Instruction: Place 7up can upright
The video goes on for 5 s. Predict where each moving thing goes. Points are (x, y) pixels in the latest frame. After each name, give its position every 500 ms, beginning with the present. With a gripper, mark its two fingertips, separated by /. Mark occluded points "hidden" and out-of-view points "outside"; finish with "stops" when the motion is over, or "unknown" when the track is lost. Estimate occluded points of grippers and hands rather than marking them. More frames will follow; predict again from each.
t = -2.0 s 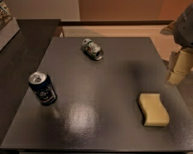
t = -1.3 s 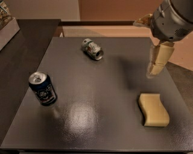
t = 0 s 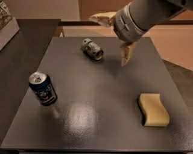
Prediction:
robot gripper with beige fingers: (90, 19)/(123, 65) (83, 24)/(121, 62) (80, 28)/(121, 57) (79, 28)/(122, 54) (78, 27)/(122, 51) (79, 28)/(123, 46) (81, 30)/(123, 42) (78, 35)/(119, 42) (76, 39)/(116, 42) (76, 44)/(115, 42) (76, 48)/(113, 42)

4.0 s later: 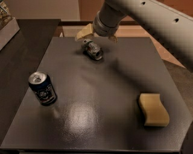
white and green 7up can: (93, 49) (93, 49) (93, 49) (93, 49) (93, 49) (93, 49) (93, 49) (93, 48) (91, 45) (88, 41) (86, 36)
robot gripper with beige fingers: (76, 39)/(116, 42) (76, 44)/(115, 42) (76, 48)/(113, 42) (77, 51)/(112, 42) (78, 53)/(112, 42) (81, 55)/(111, 44) (85, 55)/(106, 46) (87, 53)/(103, 46) (85, 48)/(101, 44) (81, 43)/(98, 43) (78, 37)/(95, 41)

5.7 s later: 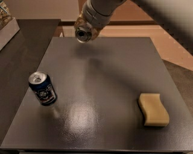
white and green 7up can: (84, 31) (83, 29) (83, 29) (87, 29) (90, 28) (92, 28) (92, 28) (88, 28) (82, 28) (75, 37) (68, 46)
robot gripper with beige fingers: (75, 30)/(92, 39) (75, 26)/(90, 38) (74, 25)/(90, 38) (79, 22)/(92, 38) (83, 21)/(93, 38) (86, 19)/(94, 37) (86, 17)/(92, 37) (83, 16)/(88, 36) (78, 16)/(81, 36) (72, 24)/(74, 45) (66, 33)/(67, 53)

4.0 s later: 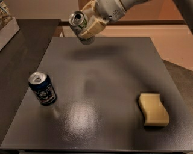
white and green 7up can: (82, 28) (75, 37) (68, 46) (65, 52) (67, 53) (70, 55) (76, 54) (82, 55) (87, 58) (90, 60) (91, 61)
robot gripper with beige fingers: (78, 16)/(81, 36) (72, 24)/(74, 45) (66, 33)/(67, 53) (63, 39)/(64, 59) (66, 40)/(66, 60) (69, 42)/(68, 61) (77, 42)/(74, 60) (83, 44)/(79, 60) (90, 47)/(83, 62) (93, 50)/(86, 63) (94, 51)/(87, 65)

